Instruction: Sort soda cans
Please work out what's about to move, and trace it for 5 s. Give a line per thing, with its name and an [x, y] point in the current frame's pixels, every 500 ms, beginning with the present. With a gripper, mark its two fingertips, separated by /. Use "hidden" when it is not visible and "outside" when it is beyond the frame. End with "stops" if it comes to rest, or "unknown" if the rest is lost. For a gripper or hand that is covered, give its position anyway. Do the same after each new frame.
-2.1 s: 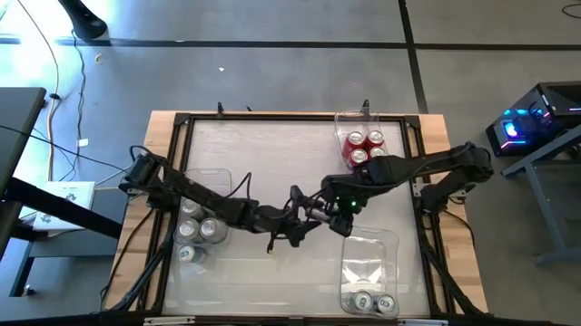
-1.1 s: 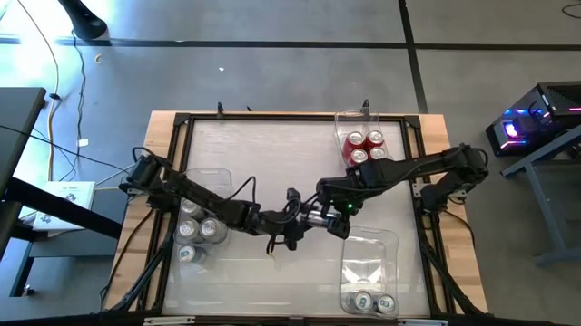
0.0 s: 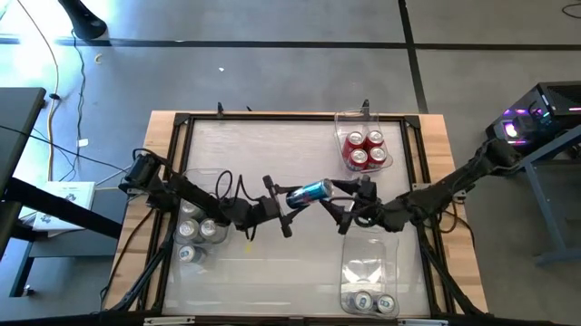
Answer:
blue and silver can: [310, 194] [310, 195] [311, 195] [341, 212] [379, 250] [379, 271] [379, 273] [379, 276] stops
robot's left gripper: [303, 189]/[309, 204] [303, 189]/[309, 204] [305, 190]/[311, 207] [299, 186]/[307, 208] [299, 188]/[307, 211] [299, 188]/[307, 211] [299, 188]/[307, 211] [298, 188]/[307, 210] [298, 188]/[307, 210] [307, 202]/[312, 226] [291, 222]/[289, 247]
robot's right gripper: [319, 200]/[329, 182] [315, 195]/[324, 177] [319, 191]/[324, 179] [344, 207]/[350, 193] [373, 242]/[380, 230] [375, 267]/[382, 255] [377, 274]/[385, 260] [378, 278]/[385, 263] [381, 283]/[390, 263] [382, 275]/[390, 254] [355, 258]/[363, 234]

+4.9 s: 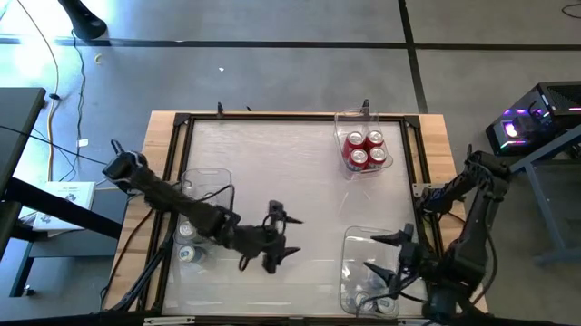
blue and silver can: [192, 254] hidden [192, 254] [192, 254] [192, 254] [192, 254] [192, 254] [216, 253] [256, 250] [289, 246] [292, 244]
robot's left gripper: [304, 222]/[301, 247] [206, 241]/[213, 264] [171, 249]/[186, 267] [173, 244]/[187, 261] [178, 240]/[187, 261] [188, 239]/[193, 262] [188, 244]/[193, 266] [193, 245]/[198, 264] [237, 259]/[239, 275] [290, 232]/[287, 247] [295, 230]/[291, 246]
robot's right gripper: [363, 261]/[370, 238] [324, 250]/[332, 226] [326, 255]/[333, 231] [326, 257]/[333, 232] [326, 257]/[333, 232] [326, 257]/[334, 232] [326, 259]/[333, 234] [326, 259]/[333, 234] [337, 272]/[342, 246] [355, 267]/[362, 243] [349, 258]/[357, 235]

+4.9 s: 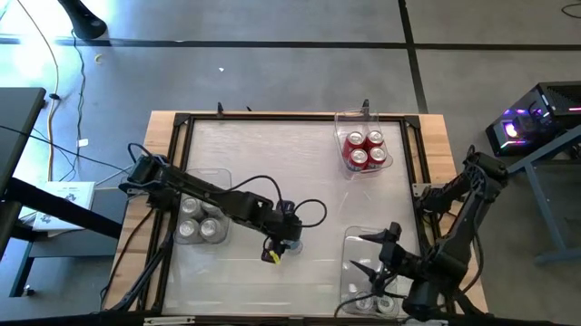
blue and silver can: [291, 244] [293, 244] [294, 244] [295, 243] [296, 243] [321, 251] [345, 260] [364, 268] [363, 273] [361, 274] hidden
robot's left gripper: [294, 230]/[290, 245] [297, 234]/[291, 253] [271, 216]/[268, 237] [261, 215]/[262, 235] [262, 215]/[263, 235] [266, 213]/[268, 233] stops
robot's right gripper: [350, 260]/[358, 237] [341, 254]/[349, 232] [301, 255]/[301, 232] [294, 258]/[291, 236] [291, 248]/[291, 233] [342, 239]/[350, 224] [362, 263]/[370, 251] [356, 270]/[362, 256] [356, 275]/[362, 261] [356, 276]/[365, 259] [360, 268]/[368, 251]

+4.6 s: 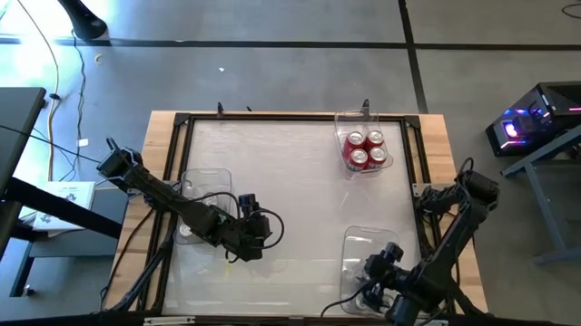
clear bin of silver cans: [203, 206] [203, 206] [203, 206] [203, 206] [203, 206] [208, 201] [229, 191] [252, 170] [262, 151] stops
robot's left gripper: [270, 211]/[272, 231] [270, 212]/[272, 232] [261, 228]/[259, 250] [211, 236]/[213, 255] [205, 236]/[206, 248] [210, 236]/[210, 238] [232, 227]/[232, 227] [256, 205]/[256, 206] [264, 184]/[264, 184] [267, 180]/[267, 186] [275, 175]/[276, 187]
robot's right gripper: [358, 277]/[366, 260] [360, 266]/[368, 249] [327, 254]/[333, 234] [313, 236]/[320, 216] [316, 242]/[322, 222] [316, 242]/[322, 222] [316, 242]/[322, 222] [317, 242]/[323, 222] [332, 224]/[340, 206] [354, 196]/[358, 179] [367, 187]/[370, 171]

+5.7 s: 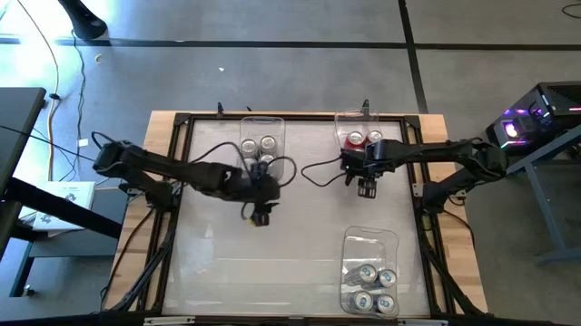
clear bin of red cans: [361, 143] [364, 146] [350, 149] [331, 153] [312, 156] [307, 153] stops
robot's left gripper: [279, 189]/[279, 202] [227, 182]/[232, 194] [214, 179]/[220, 192] [204, 183]/[212, 194] [208, 190]/[215, 201] [209, 191]/[215, 202] [210, 192]/[216, 202] [213, 194]/[220, 205] [218, 195]/[224, 206] stops
robot's right gripper: [365, 180]/[367, 168] [356, 176]/[357, 176] [336, 181]/[336, 181] [307, 192]/[307, 192] [297, 188]/[297, 188] [296, 184]/[296, 184] [296, 184]/[294, 174] [313, 202]/[312, 189] [352, 294]/[352, 277] outside outside

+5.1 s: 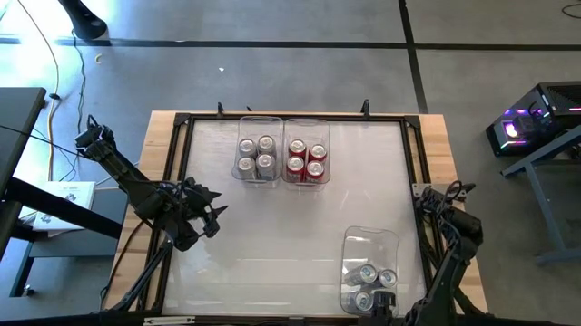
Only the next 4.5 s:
blue and silver can: [381, 280] [382, 280] [382, 280] [379, 271] [372, 255] [369, 239] [369, 214] [369, 189] [368, 168] [366, 158]
blue and silver can: [361, 274] [361, 274] [361, 274] [358, 268] [352, 254] [350, 238] [350, 213] [350, 187] [349, 167] [347, 156]
clear bin of blue cans: [369, 272] [369, 272] [369, 272] [366, 265] [358, 250] [355, 234] [355, 209] [355, 184] [354, 164] [353, 154]
robot's right gripper: outside/[371, 323] [370, 324]/[372, 306] [367, 321]/[367, 313] [368, 308]/[368, 308] [362, 287]/[362, 287] [363, 274]/[363, 274] [369, 244]/[369, 244] [364, 215]/[364, 215] [354, 195]/[354, 195] [353, 184]/[353, 184]

